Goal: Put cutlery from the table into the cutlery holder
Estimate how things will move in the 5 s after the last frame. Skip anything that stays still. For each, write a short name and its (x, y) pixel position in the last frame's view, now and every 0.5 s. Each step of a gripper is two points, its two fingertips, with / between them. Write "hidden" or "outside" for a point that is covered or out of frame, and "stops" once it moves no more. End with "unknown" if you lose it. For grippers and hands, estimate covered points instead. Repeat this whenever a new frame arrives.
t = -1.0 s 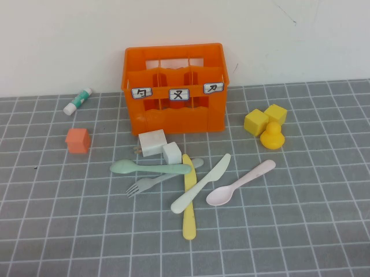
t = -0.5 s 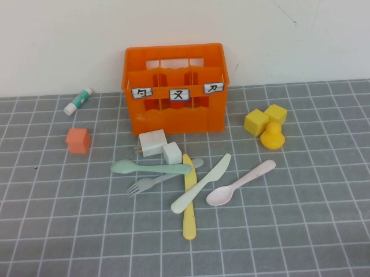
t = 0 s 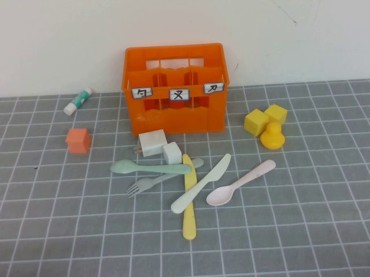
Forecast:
pink plastic spoon: (240, 184) (240, 184) (240, 184) (240, 184) (240, 184) (240, 184) (236, 184) (201, 142) (153, 65) (144, 48) (139, 57)
robot's right gripper: outside outside outside outside (295, 201)/(293, 199) (254, 189)/(245, 173) (244, 192)/(236, 179) (190, 166)/(190, 160) (166, 47)/(173, 45) (133, 34)/(140, 31) (130, 41)/(139, 38)

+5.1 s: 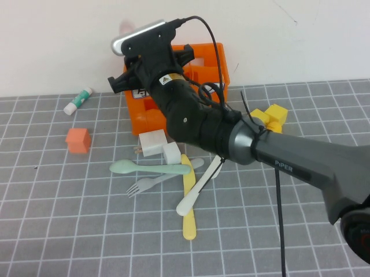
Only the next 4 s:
pink plastic spoon: (138, 59) (154, 83) stops
robot's right gripper: (128, 48)/(142, 42) (121, 30)/(126, 27) (241, 100)/(242, 100) (359, 214)/(359, 214) outside outside outside stops

